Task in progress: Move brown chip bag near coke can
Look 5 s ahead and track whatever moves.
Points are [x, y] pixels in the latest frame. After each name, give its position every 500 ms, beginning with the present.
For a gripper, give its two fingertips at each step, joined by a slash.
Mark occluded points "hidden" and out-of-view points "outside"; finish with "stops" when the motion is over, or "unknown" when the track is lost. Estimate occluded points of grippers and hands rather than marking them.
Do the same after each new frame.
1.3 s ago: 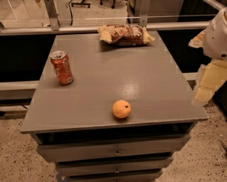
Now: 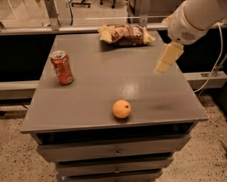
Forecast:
brown chip bag: [126, 35] [126, 35] [126, 35] [126, 35] [126, 35] [126, 35] [126, 35] [125, 34] [123, 34] [118, 34] [109, 36]
robot gripper with yellow fingers: [157, 73]/[163, 22] [151, 66]/[160, 18] [145, 59]/[157, 14] [131, 51]/[150, 13] [123, 47]/[145, 15] [121, 48]/[143, 20] [121, 47]/[141, 23] [123, 44]/[137, 27] [125, 40]/[132, 31] [126, 35]/[130, 28] [120, 34]/[123, 28]

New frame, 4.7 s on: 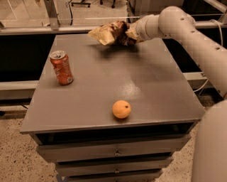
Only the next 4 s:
brown chip bag: [116, 33] [106, 37] [98, 40] [94, 44] [93, 47] [93, 49] stops
robot gripper with yellow fingers: [126, 33]/[129, 27] [117, 35]/[120, 28] [109, 38]/[112, 31] [105, 41]/[108, 35] [104, 45]/[108, 38] [103, 51]/[109, 39] [100, 60]/[114, 34] [102, 66]/[122, 28] [110, 67]/[132, 26]

